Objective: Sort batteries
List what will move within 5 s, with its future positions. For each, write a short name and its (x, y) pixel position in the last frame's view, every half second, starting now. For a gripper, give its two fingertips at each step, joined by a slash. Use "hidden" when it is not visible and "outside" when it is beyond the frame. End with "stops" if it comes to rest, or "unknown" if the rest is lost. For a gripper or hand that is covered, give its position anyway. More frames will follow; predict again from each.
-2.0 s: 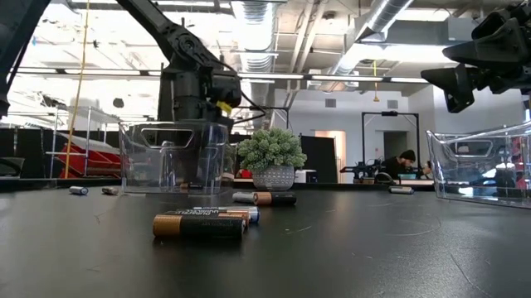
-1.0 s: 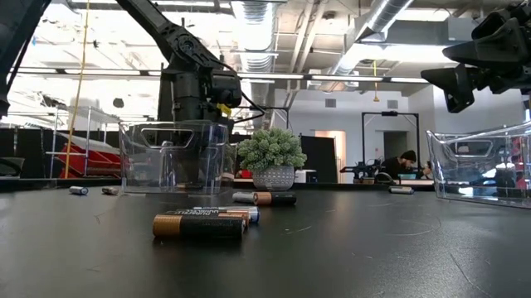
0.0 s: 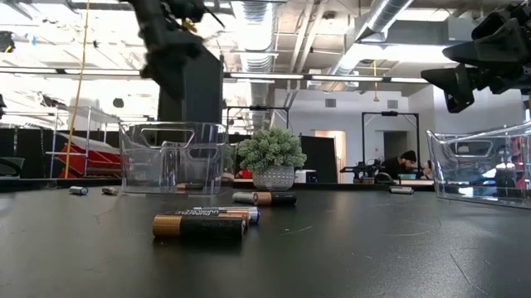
left gripper: (178, 101)/(182, 99) (105, 110)/(109, 108) (86, 132)/(92, 129) (97, 134)/(101, 132) (93, 147)/(97, 145) (78, 173)/(81, 171) (76, 188)/(79, 186) (76, 192)/(79, 190) (79, 191)/(82, 190) (82, 174)/(89, 172) (85, 160)/(100, 157)

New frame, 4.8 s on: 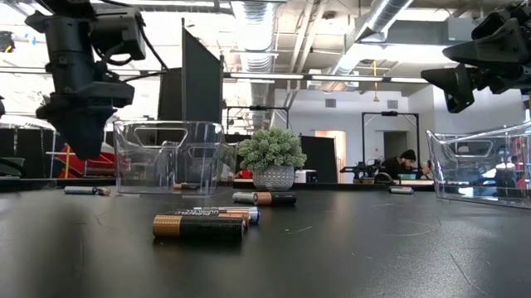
clear plastic bin: (173, 157) (173, 157) (173, 157) (173, 157) (173, 157) (180, 157) (187, 158) (192, 158) (192, 158) (190, 158) (187, 158)
silver and blue battery: (80, 190) (80, 190) (80, 190) (80, 190) (80, 190) (80, 190) (80, 190) (80, 190) (73, 190) (60, 191) (49, 191)
black and copper battery: (101, 191) (101, 191) (101, 191) (101, 191) (101, 191) (101, 191) (101, 191) (101, 191) (94, 191) (82, 191) (73, 191)
left gripper: (84, 161)/(95, 159) (86, 159)/(107, 155) (102, 150)/(120, 147) (116, 146)/(130, 144) (121, 162)/(130, 160) (121, 184)/(127, 181) (121, 193)/(126, 190) (121, 194)/(125, 192) (110, 193)/(114, 191) (96, 190)/(101, 188) (87, 186)/(92, 184)

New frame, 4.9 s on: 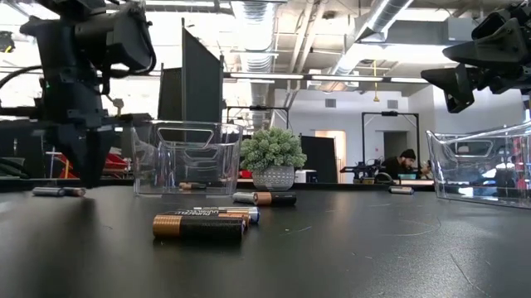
left gripper: (88, 189)/(93, 187) (85, 173)/(91, 172) (84, 167)/(90, 166) (89, 167)/(94, 166) (95, 167)/(100, 166) (100, 168)/(104, 167) (99, 169)/(103, 168) (91, 171)/(96, 169) stops

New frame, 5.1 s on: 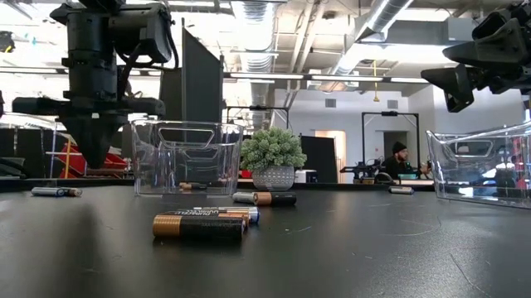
left gripper: (94, 170)/(98, 168) (90, 159)/(95, 157) (76, 144)/(80, 142) (32, 144)/(36, 142) (38, 142)/(44, 140) (75, 142)/(85, 139) (84, 146)/(101, 142) (89, 150)/(98, 147) (81, 173)/(89, 170) (77, 188)/(86, 184) (71, 198)/(80, 193)

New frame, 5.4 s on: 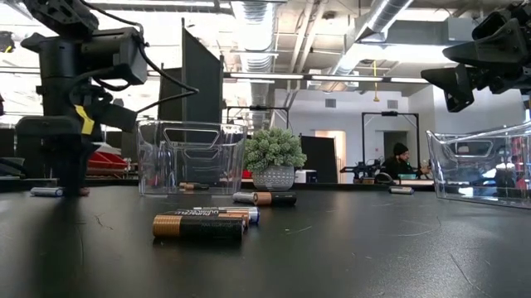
silver and blue battery: (46, 191) (13, 194) (2, 195) (1, 195) (8, 195) (18, 194) (27, 193) (38, 192) (49, 192) (59, 191) (66, 191)
black and copper battery: (74, 192) (63, 175) (133, 98) (185, 143) (197, 162) (199, 174) (201, 186) stops
left gripper: (71, 197)/(76, 194) (61, 176)/(66, 174) (135, 98)/(138, 96) (185, 143)/(188, 142) (194, 132)/(198, 129) (193, 108)/(198, 103) (192, 83)/(198, 76) (179, 90)/(186, 84) (162, 105)/(170, 100) (148, 117)/(156, 114) (139, 121)/(148, 118)
right gripper: (421, 74)/(442, 52) (421, 74)/(442, 52) (421, 74)/(442, 52) (421, 74)/(442, 52) (421, 74)/(442, 52) (421, 74)/(442, 52) (421, 74)/(442, 52) (416, 74)/(428, 55) (409, 75)/(411, 59) (407, 79)/(401, 67) (421, 99)/(423, 91)

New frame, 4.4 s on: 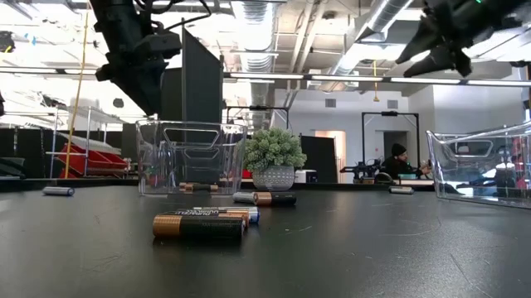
clear plastic bin: (490, 166) (490, 166) (490, 166) (490, 166) (485, 164) (446, 156) (385, 158) (369, 158) stops
silver and blue battery: (58, 191) (65, 191) (72, 191) (80, 190) (74, 190) (69, 190) (73, 190) stops
left gripper: (149, 117)/(158, 113) (141, 121)/(150, 117) (133, 124)/(142, 120) (130, 126)/(139, 122) (130, 126)/(139, 122) (130, 126)/(139, 122) (130, 126)/(139, 122) (130, 126)/(139, 122) (130, 126)/(139, 122) (137, 128)/(149, 124) (143, 144)/(158, 139)
right gripper: (404, 75)/(397, 62) (418, 95)/(418, 87) (432, 115)/(440, 111) (437, 139)/(448, 137) (436, 151)/(441, 150) (363, 141)/(367, 139) (329, 147)/(333, 147) (319, 142)/(322, 141) (323, 118)/(325, 116) (342, 77)/(345, 76) (364, 37)/(369, 40)

